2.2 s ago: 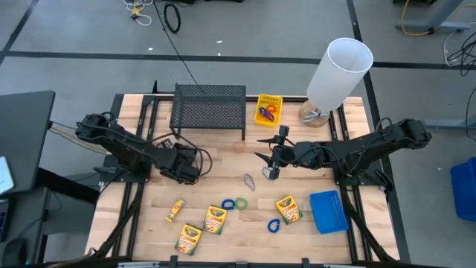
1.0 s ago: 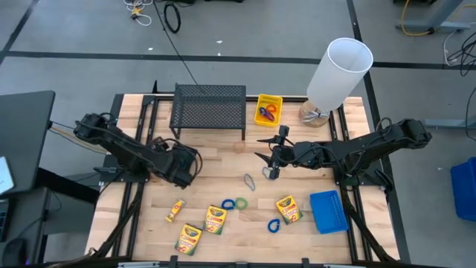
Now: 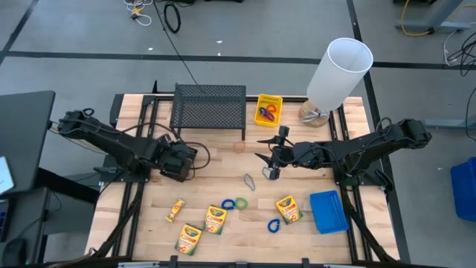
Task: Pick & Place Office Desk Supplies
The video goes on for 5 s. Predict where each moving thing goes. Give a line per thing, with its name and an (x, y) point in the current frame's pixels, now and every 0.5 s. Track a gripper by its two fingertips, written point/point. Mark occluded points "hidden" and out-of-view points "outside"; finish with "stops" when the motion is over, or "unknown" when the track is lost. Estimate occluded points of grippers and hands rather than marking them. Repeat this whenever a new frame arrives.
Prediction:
green rubber band: (249, 182) (249, 182) (249, 182) (249, 182) (249, 182) (249, 182) hidden hidden (228, 171) (225, 161) (224, 159)
robot's left gripper: (180, 151)/(185, 161) (175, 152)/(183, 168) (201, 154)/(206, 172) (214, 155)/(216, 174) (208, 148)/(211, 168) (199, 142)/(203, 163) (197, 143)/(201, 164) (198, 148)/(200, 169) (202, 152)/(202, 172) (211, 150)/(212, 168) (229, 152)/(230, 171)
robot's right gripper: (255, 153)/(257, 141) (255, 154)/(258, 142) (255, 159)/(256, 148) (252, 162)/(254, 151) (249, 173)/(250, 163) (247, 182)/(248, 172) (247, 176)/(247, 175) (235, 173)/(235, 173) (223, 164)/(223, 164) (222, 154)/(222, 154) (222, 153)/(222, 153)

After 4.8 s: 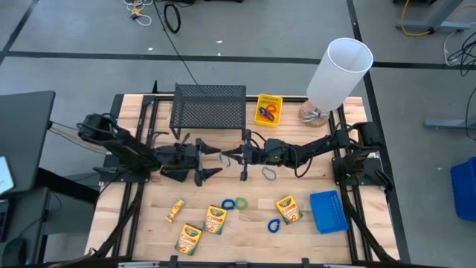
robot's left gripper: (222, 151)/(223, 169) (229, 152)/(231, 166) (229, 155)/(229, 156) (228, 157)/(228, 157) (220, 155)/(220, 155) (201, 156)/(201, 156) (184, 162)/(184, 162) (180, 164)/(181, 166) (180, 158)/(184, 167) (210, 147)/(213, 160) (222, 151)/(224, 165)
robot's right gripper: (222, 153)/(222, 153) (222, 153)/(222, 153) (222, 155)/(222, 155) (222, 165)/(222, 157) (227, 166)/(227, 154) (235, 171)/(235, 159) (238, 172)/(238, 161) (240, 174)/(240, 163) (241, 175)/(241, 164) (244, 163)/(245, 153) (243, 157)/(245, 147)

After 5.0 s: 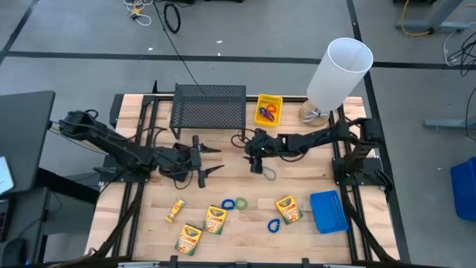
orange rubber band: (239, 147) hidden hidden hidden hidden hidden hidden hidden hidden (228, 187) (225, 186)
robot's left gripper: (222, 151)/(224, 165) (221, 151)/(223, 165) (221, 155)/(223, 169) (221, 156)/(223, 170) (221, 156)/(223, 171) (221, 155)/(223, 170) (221, 156)/(222, 171) (221, 156)/(222, 171) (220, 158)/(222, 172) (221, 180)/(217, 194) (227, 181)/(224, 194)
robot's right gripper: (243, 157)/(245, 147) (237, 156)/(238, 146) (239, 160)/(239, 150) (242, 172)/(241, 164) (243, 170)/(242, 160) (240, 161)/(240, 151) (240, 162)/(240, 156) (240, 166)/(240, 166) (230, 184)/(230, 184) (228, 189)/(228, 189) (226, 190)/(226, 190)

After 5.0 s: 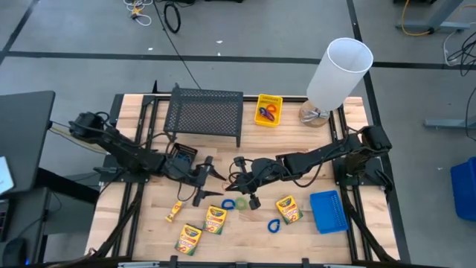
robot's left gripper: (227, 181)/(224, 194) (228, 181)/(225, 192) (222, 174)/(222, 174) (196, 165)/(197, 165) (180, 159)/(180, 159) (176, 159)/(178, 162) (185, 153)/(192, 165) (216, 163)/(218, 180) (223, 165)/(224, 181) stops
robot's right gripper: (226, 190)/(226, 190) (225, 190)/(225, 190) (225, 189)/(224, 187) (235, 183)/(233, 174) (245, 179)/(244, 171) (248, 180)/(247, 171) (249, 180)/(248, 172) (257, 181)/(255, 171) (269, 179)/(268, 168) (272, 184)/(271, 173) (268, 177)/(269, 175)

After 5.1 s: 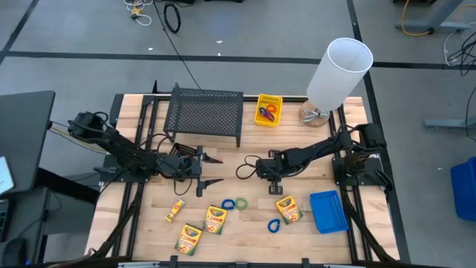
light blue rubber band: hidden hidden (238, 186) (228, 185) (225, 183) (225, 185) (225, 185) (224, 182) (207, 173) (190, 165) (184, 164)
robot's left gripper: (223, 163)/(224, 179) (224, 164)/(224, 180) (224, 168)/(223, 184) (224, 176)/(220, 192) (223, 178)/(219, 194) (224, 176)/(221, 190) (226, 177)/(225, 183) (224, 174)/(224, 174) (208, 167)/(208, 167) (191, 161)/(191, 161) (177, 162)/(177, 162)
robot's right gripper: (268, 176)/(268, 176) (258, 180)/(258, 180) (241, 190)/(241, 190) (231, 190)/(231, 190) (229, 189)/(229, 189) (228, 190)/(228, 190) (228, 190)/(228, 190) (231, 191)/(230, 189) (240, 191)/(237, 181) (248, 182)/(247, 173) (252, 181)/(251, 172)

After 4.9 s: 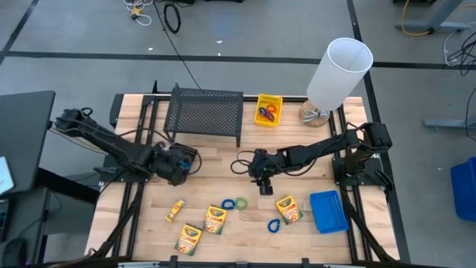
robot's left gripper: (179, 162)/(179, 163) (174, 158)/(176, 160) (178, 154)/(183, 162) (208, 150)/(213, 164) (232, 176)/(230, 192) (239, 174)/(236, 190) (243, 167)/(241, 182) (243, 169)/(240, 184) (243, 170)/(240, 185) (243, 174)/(240, 188) (242, 177)/(238, 191)
robot's right gripper: (251, 181)/(250, 172) (254, 182)/(253, 173) (253, 182)/(253, 173) (253, 177)/(252, 168) (264, 167)/(265, 159) (283, 159)/(284, 151) (297, 160)/(297, 152) (299, 164)/(300, 156) (296, 161)/(296, 159) (289, 164)/(289, 164) (254, 187)/(254, 187)

